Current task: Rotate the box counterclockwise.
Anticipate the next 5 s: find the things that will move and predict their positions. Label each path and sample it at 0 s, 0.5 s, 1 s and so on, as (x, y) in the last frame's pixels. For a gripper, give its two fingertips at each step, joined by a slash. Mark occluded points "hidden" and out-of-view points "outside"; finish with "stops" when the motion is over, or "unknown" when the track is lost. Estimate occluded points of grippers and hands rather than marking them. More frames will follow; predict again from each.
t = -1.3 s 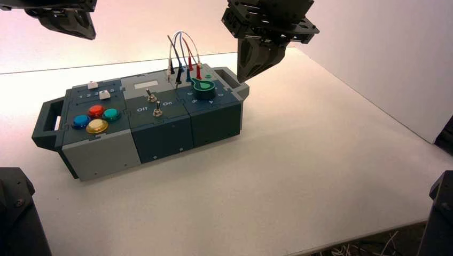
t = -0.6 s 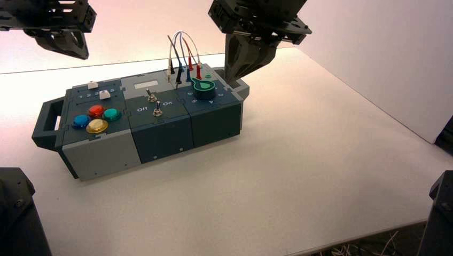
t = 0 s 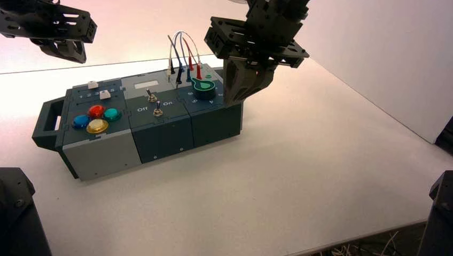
control box with buttons and wires: (144, 116) (144, 116) (144, 116) (145, 115) (146, 114) (142, 109) (136, 102) (132, 97) stops
robot's left gripper: (77, 58)/(77, 58) (88, 62)/(88, 62) (93, 69)/(93, 69) (87, 66)/(87, 66) (87, 68)/(87, 68) (88, 72)/(88, 72) (90, 75)/(90, 75) (89, 75)/(89, 75) (90, 71)/(90, 71) (86, 64)/(86, 64) (75, 40)/(75, 40)
robot's right gripper: (228, 101)/(228, 101) (224, 116)/(224, 116) (215, 135)/(215, 135) (211, 136)/(211, 136) (225, 128)/(225, 128) (230, 99)/(230, 99) (215, 87)/(215, 87) (204, 76)/(204, 76) (199, 70)/(199, 70) (242, 64)/(242, 64) (250, 49)/(250, 49)

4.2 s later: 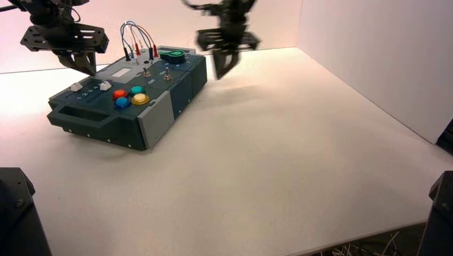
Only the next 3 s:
robot's left gripper: (91, 70)/(91, 70) (77, 52)/(77, 52) (79, 24)/(79, 24) (62, 3)/(62, 3) (78, 2)/(79, 2) (82, 7)/(82, 7) (87, 16)/(87, 16)
robot's right gripper: (218, 75)/(218, 75) (247, 60)/(247, 60) (254, 33)/(254, 33) (265, 22)/(265, 22) (282, 1)/(282, 1) (287, 4)/(287, 4) (282, 19)/(282, 19)

